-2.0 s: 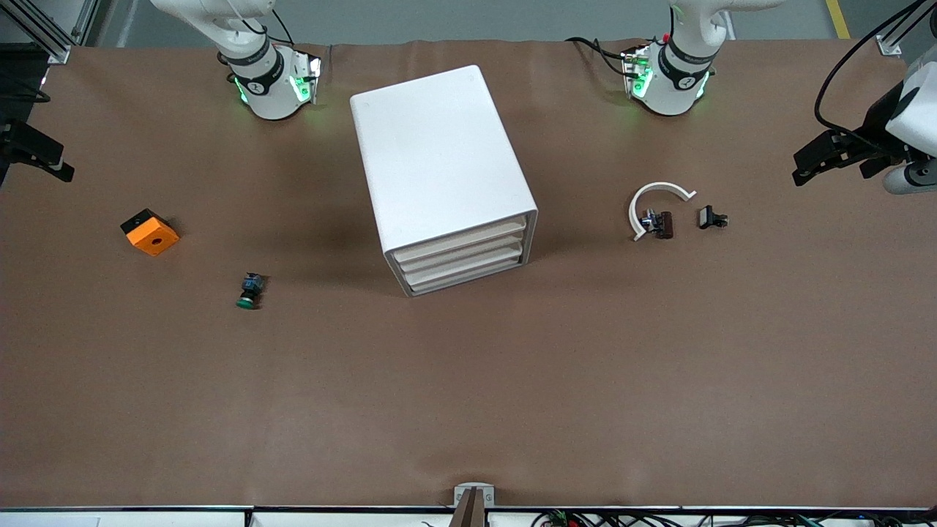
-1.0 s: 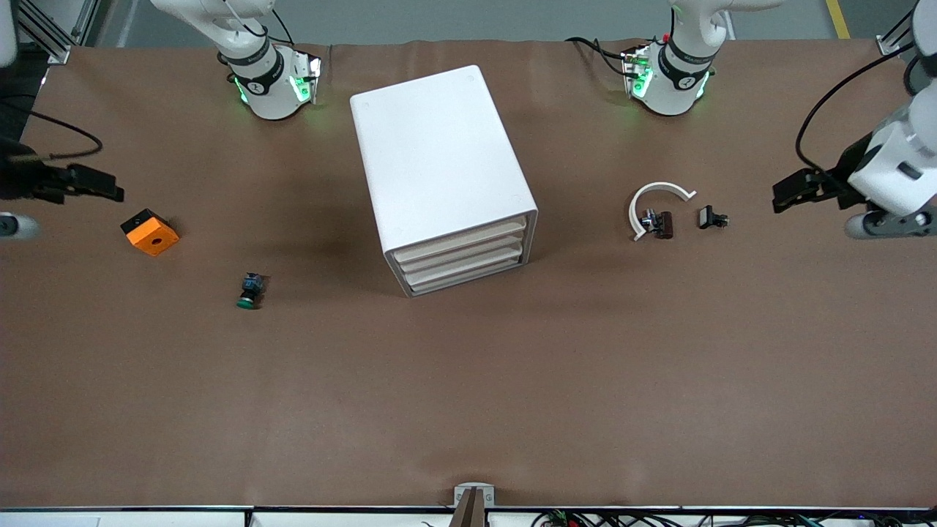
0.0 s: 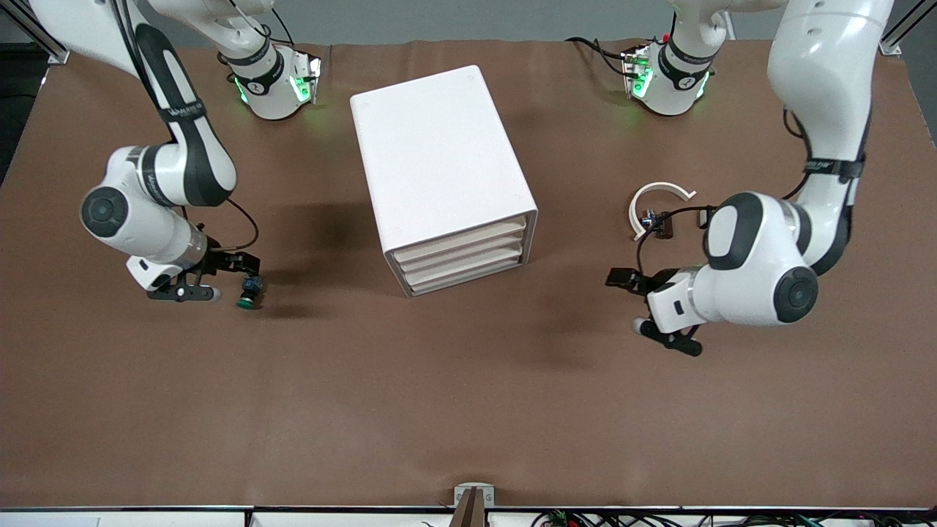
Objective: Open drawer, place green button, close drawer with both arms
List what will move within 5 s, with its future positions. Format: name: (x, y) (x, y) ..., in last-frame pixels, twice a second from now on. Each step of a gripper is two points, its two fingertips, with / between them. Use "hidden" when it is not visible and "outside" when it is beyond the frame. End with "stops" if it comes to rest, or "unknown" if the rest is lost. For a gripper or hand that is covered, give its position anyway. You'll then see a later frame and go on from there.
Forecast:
green push button: (250, 290) (250, 290) (252, 291) (254, 291) (268, 296) (278, 305) (274, 321) stops
robot's left gripper: (611, 281)/(648, 297) (554, 286)/(580, 304) (531, 283)/(547, 299) (512, 272)/(521, 288) (513, 268)/(519, 284) (511, 264)/(514, 278) (510, 259)/(512, 273) (506, 257)/(507, 270) (504, 257)/(505, 269) stops
robot's right gripper: (215, 270)/(254, 270) (236, 280)/(273, 280) (248, 275)/(271, 275) (255, 276)/(267, 276) (272, 292)/(272, 292) (299, 302)/(300, 302) (252, 321)/(275, 318) (232, 317)/(273, 323) stops

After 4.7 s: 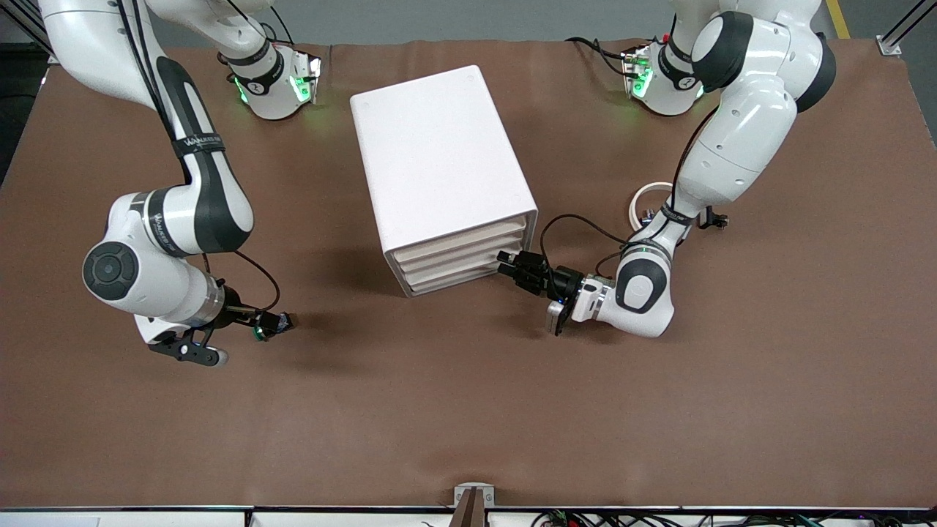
white drawer: (448, 215) (448, 215) (448, 215) (448, 215) (448, 215) (448, 215) (449, 217) (450, 221) (452, 229) (455, 245) (458, 261)
robot's left gripper: (498, 255)/(498, 267) (498, 256)/(498, 265) (499, 254)/(499, 263) (499, 253)/(499, 261) (499, 251)/(499, 256) (500, 254)/(500, 257) (501, 257)/(501, 260) (502, 262)/(502, 265) (502, 275)/(502, 278) (506, 300)/(507, 302) (505, 308)/(506, 309)
robot's right gripper: (233, 314)/(274, 324) (234, 313)/(274, 325) (234, 313)/(274, 325) (237, 312)/(274, 327) (237, 311)/(273, 328) (237, 311)/(273, 328) (237, 311)/(272, 330) (232, 317)/(267, 338) (233, 325)/(267, 347) (244, 317)/(262, 353) (255, 307)/(267, 345)

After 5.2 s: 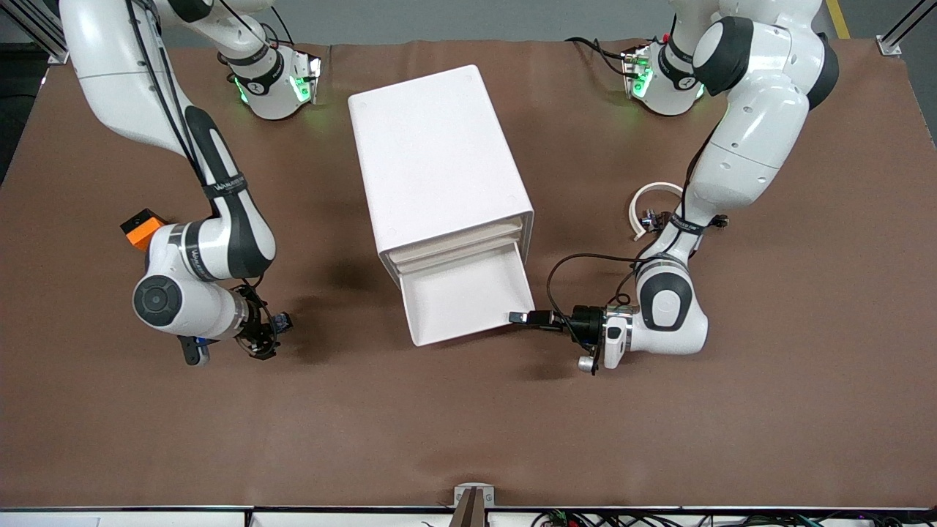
green push button: (272, 325) (272, 325) (272, 325) (273, 325) (276, 328) (288, 335) (308, 343) (348, 335) (384, 326) (408, 328) (439, 318)
robot's left gripper: (509, 318)/(510, 319) (509, 328)/(511, 328) (510, 351)/(517, 347) (545, 354)/(565, 344) (591, 343)/(622, 330) (719, 324)/(770, 313) (830, 291)/(888, 275) (843, 229)/(901, 212) (818, 196)/(877, 181) (814, 201)/(873, 186) (824, 207)/(881, 190)
robot's right gripper: (263, 306)/(274, 343) (269, 305)/(283, 339) (271, 303)/(288, 335) (277, 313)/(286, 327) (276, 319)/(285, 332) (288, 322)/(300, 336) (312, 327)/(325, 342) (361, 315)/(376, 328) (386, 310)/(404, 319) (396, 320)/(417, 312) (430, 324)/(439, 305)

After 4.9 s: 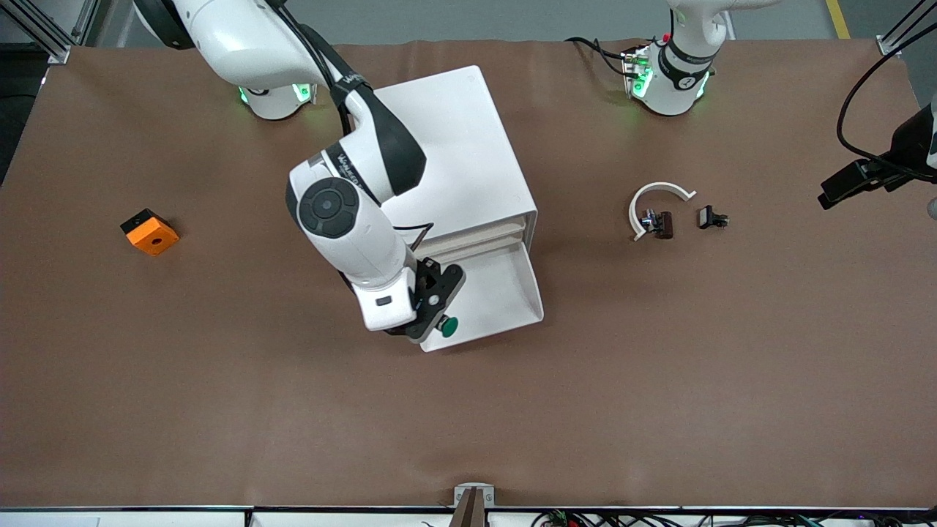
green push button: (439, 318) hidden hidden hidden hidden hidden hidden hidden (460, 310) stops
robot's left gripper: (823, 204)/(881, 188) (825, 215)/(881, 198) (826, 217)/(882, 201) (825, 220)/(881, 204) (825, 221)/(881, 204) (825, 220)/(881, 204) (827, 222)/(882, 205) (823, 225)/(878, 208) (803, 236)/(858, 222) (721, 281)/(774, 274) (612, 318)/(661, 317)
robot's right gripper: (422, 323)/(434, 305) (438, 331)/(439, 311) (437, 338)/(436, 318) (444, 331)/(441, 312) (452, 321)/(448, 302) (457, 316)/(453, 298) (453, 318)/(449, 301) (450, 326)/(447, 297) (438, 336)/(436, 294) (403, 348)/(405, 303) (341, 352)/(351, 301)

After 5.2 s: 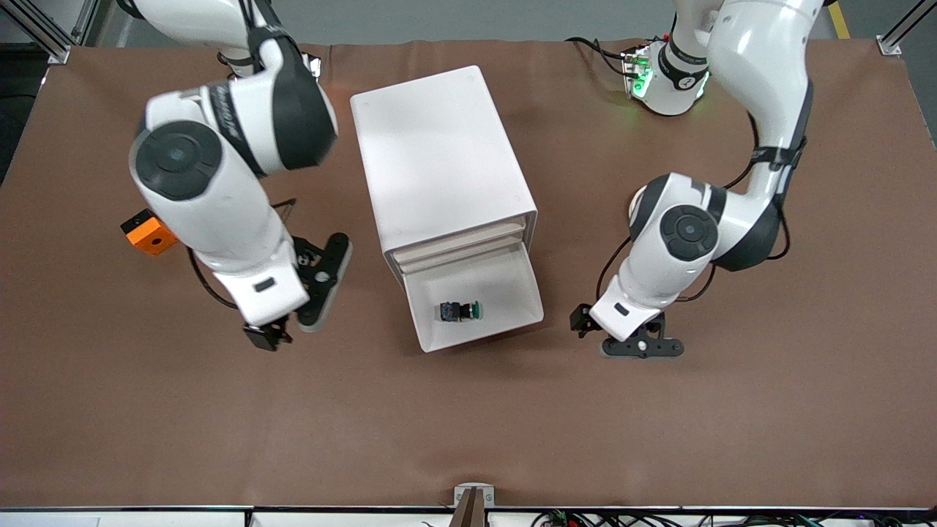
green push button: (460, 310) (460, 310) (460, 310) (459, 307) (458, 300) (454, 287) (452, 279) (452, 278) (452, 278) (452, 278) (450, 270)
white drawer: (463, 271) (463, 271) (463, 271) (462, 267) (460, 261) (457, 247) (455, 240) (455, 239) (455, 239) (455, 239) (453, 230)
robot's left gripper: (582, 333)/(628, 334) (534, 364)/(575, 367) (505, 356)/(545, 361) (487, 344)/(526, 349) (483, 328)/(522, 331) (478, 315)/(517, 315) (476, 312)/(515, 311) (476, 312)/(515, 311) (477, 313)/(515, 312) (475, 313)/(514, 312) (469, 303)/(507, 299)
robot's right gripper: (290, 339)/(312, 286) (222, 283)/(271, 248) (163, 250)/(216, 237) (133, 230)/(185, 227) (113, 229)/(166, 228) (101, 230)/(154, 230) (102, 230)/(155, 230) (104, 229)/(158, 229) (82, 211)/(137, 211) (59, 200)/(116, 201) (52, 186)/(110, 189)

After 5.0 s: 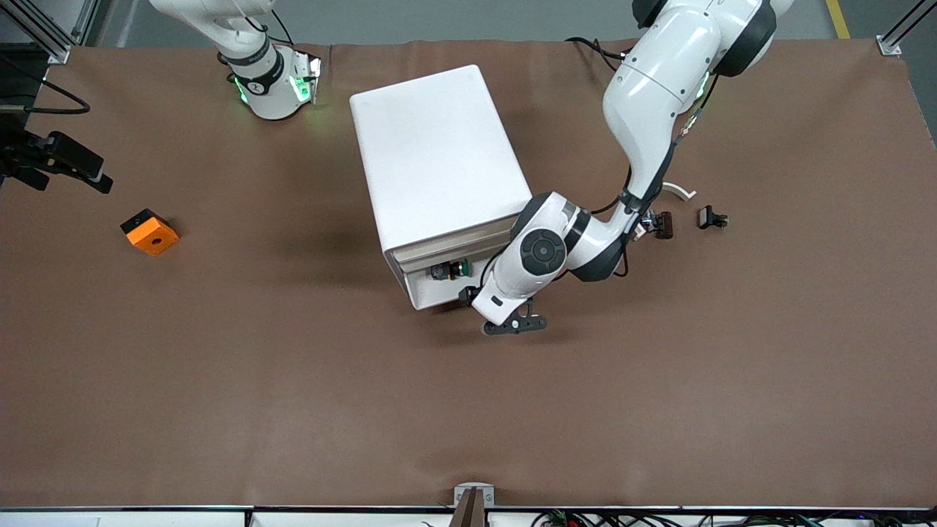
robot's left gripper: (469, 302)/(507, 299) (466, 285)/(502, 279) (467, 274)/(503, 267) (469, 272)/(505, 265) (468, 277)/(504, 270) (474, 294)/(511, 286) (565, 338)/(608, 327) (699, 322)/(748, 304) (797, 243)/(854, 226) (825, 198)/(885, 186) (787, 180)/(848, 173)

